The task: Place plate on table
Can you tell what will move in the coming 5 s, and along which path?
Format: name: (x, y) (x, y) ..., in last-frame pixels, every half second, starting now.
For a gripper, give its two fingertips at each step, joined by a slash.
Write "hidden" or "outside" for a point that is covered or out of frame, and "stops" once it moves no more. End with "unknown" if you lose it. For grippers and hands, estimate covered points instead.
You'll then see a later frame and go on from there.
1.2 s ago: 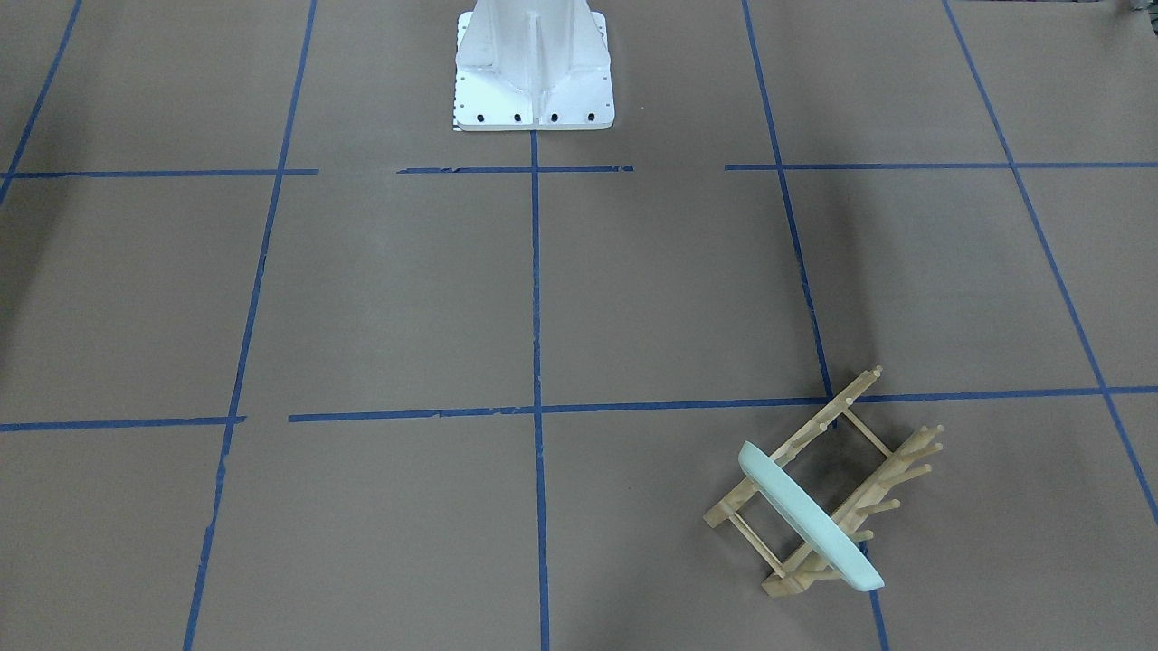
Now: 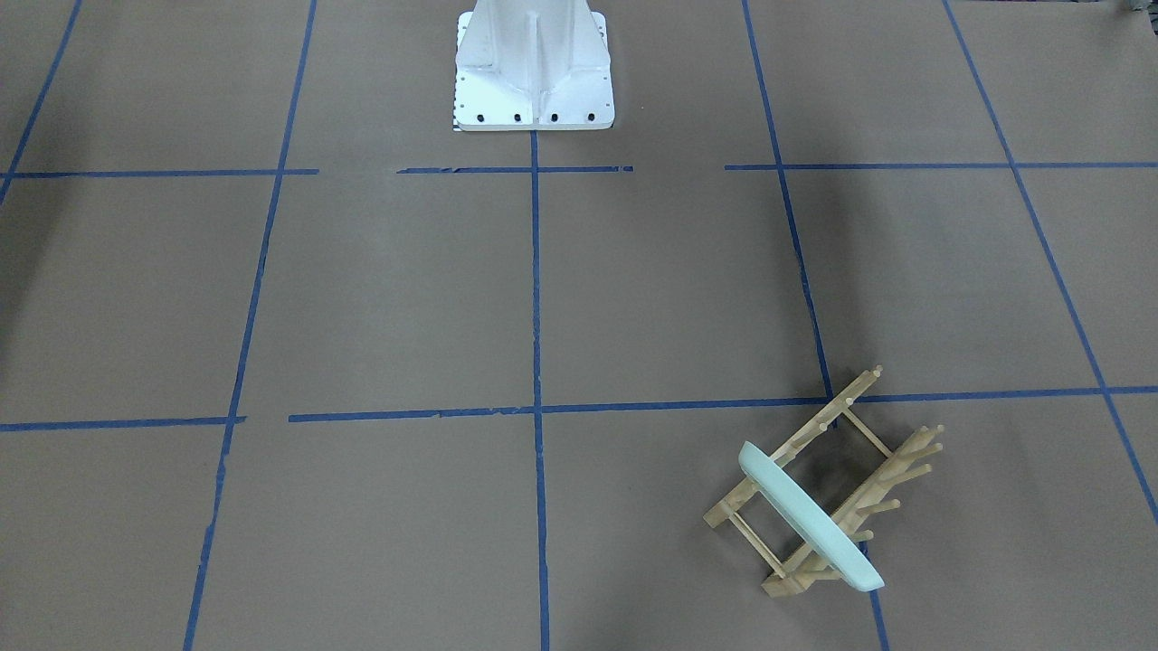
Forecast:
light blue plate: (809, 515) (809, 515) (809, 515) (808, 517) (807, 520) (805, 522) (779, 462) (744, 381) (710, 301) (689, 273) (674, 266)
robot's left gripper: outside (1142, 315)/(1108, 320) (1010, 399)/(998, 420) (886, 476)/(893, 512) (813, 502)/(818, 540) (799, 521)/(800, 539) (839, 516)/(839, 517) (766, 401)/(766, 403) (655, 303)/(654, 305) (622, 288)/(620, 289) (637, 283)/(610, 299)

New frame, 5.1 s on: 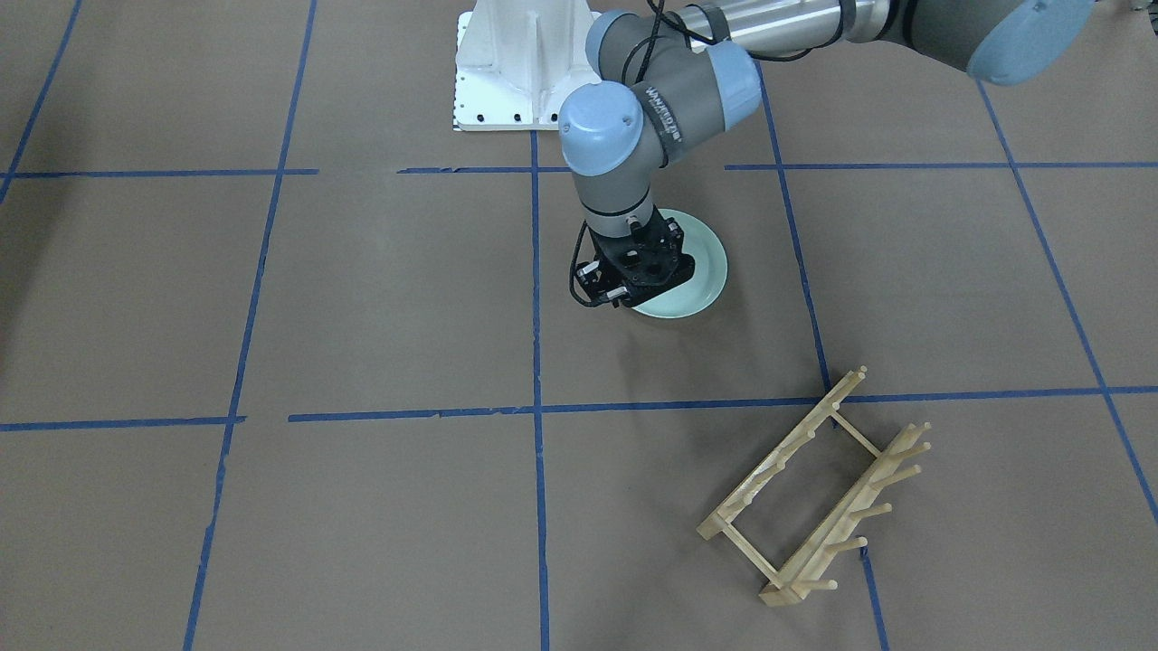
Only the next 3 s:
robot's left gripper: (652, 284)/(616, 302) (849, 328)/(781, 338) (1122, 300)/(1044, 299) outside outside outside outside

